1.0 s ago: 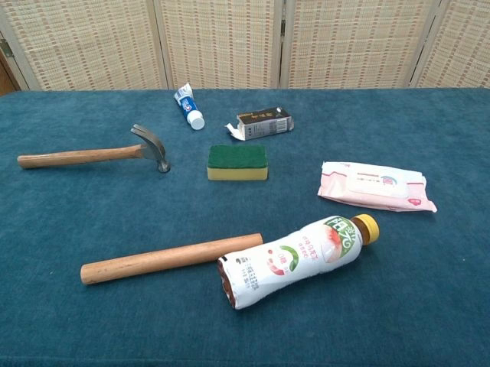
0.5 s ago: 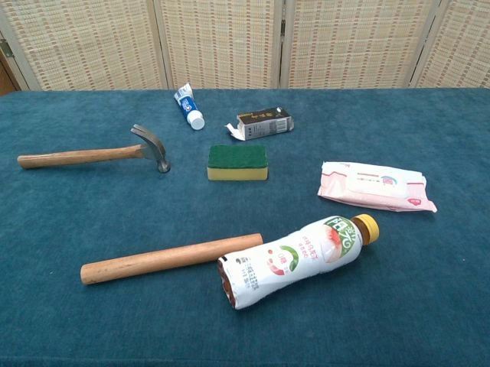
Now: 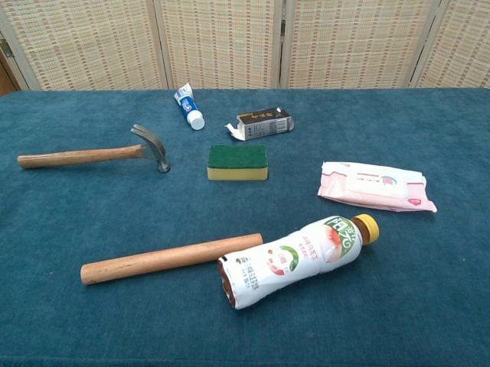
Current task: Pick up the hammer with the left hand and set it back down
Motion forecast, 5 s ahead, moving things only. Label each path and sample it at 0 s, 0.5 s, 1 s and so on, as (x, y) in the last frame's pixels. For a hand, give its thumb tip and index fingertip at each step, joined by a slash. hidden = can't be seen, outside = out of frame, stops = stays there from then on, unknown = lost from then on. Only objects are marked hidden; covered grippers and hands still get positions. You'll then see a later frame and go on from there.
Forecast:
wooden-handled claw hammer: (100, 153) (100, 153) (100, 153) (100, 153) (100, 153) (100, 153) (100, 153) (97, 154) (108, 138) (138, 93) (159, 108)
left robot hand: outside (0, 131)/(24, 71) (61, 148)/(83, 100) (87, 158)/(107, 123) (97, 165)/(113, 141) (106, 165)/(119, 148) (111, 161)/(121, 149) (112, 158)/(119, 147) (126, 142)/(131, 131) (155, 99)/(160, 84) (181, 117)/(189, 103)

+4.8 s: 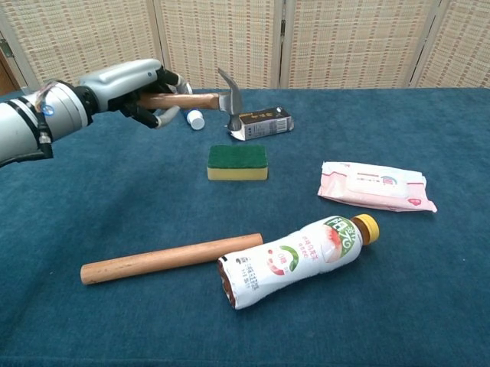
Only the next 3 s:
wooden-handled claw hammer: (157, 100) (162, 120) (155, 102) (162, 122) (118, 117) (120, 144) (120, 168)
left robot hand: (178, 108)/(186, 93) (187, 131)/(194, 118) (180, 111)/(188, 96) (185, 132)/(193, 120) (146, 125)/(152, 112) (137, 140)/(154, 100) (72, 131)/(88, 77)

